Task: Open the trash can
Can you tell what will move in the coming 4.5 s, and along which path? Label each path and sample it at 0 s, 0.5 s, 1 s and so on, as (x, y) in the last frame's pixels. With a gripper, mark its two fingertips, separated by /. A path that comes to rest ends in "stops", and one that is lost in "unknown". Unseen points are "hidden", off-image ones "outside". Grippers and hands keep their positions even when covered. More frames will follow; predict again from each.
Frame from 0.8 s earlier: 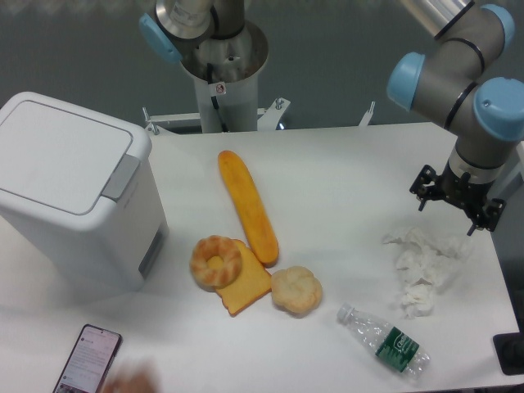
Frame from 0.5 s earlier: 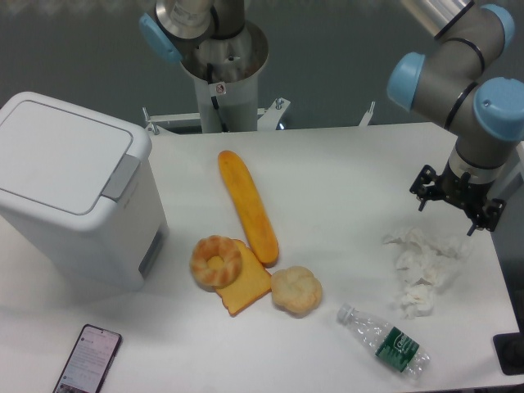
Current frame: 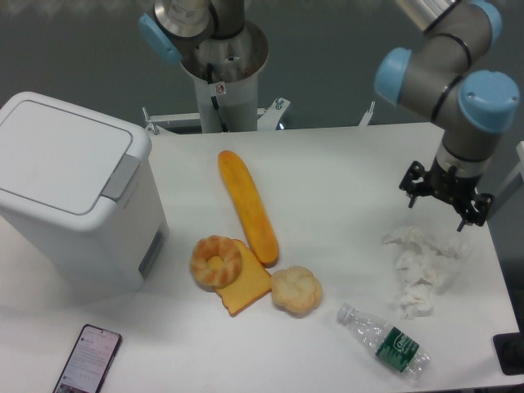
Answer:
white trash can lid: (59, 156) (59, 156) (59, 156) (59, 156) (59, 156) (59, 156) (40, 135) (20, 114) (10, 104) (10, 106)
gripper: (458, 227)/(413, 206) (432, 209)/(383, 194) (358, 225)/(307, 214) (239, 217)/(228, 215) (162, 198)/(153, 196) (118, 181)/(112, 180) (123, 184)/(117, 182) (126, 184)/(119, 182) (144, 178)/(101, 168) (226, 181)/(165, 174)

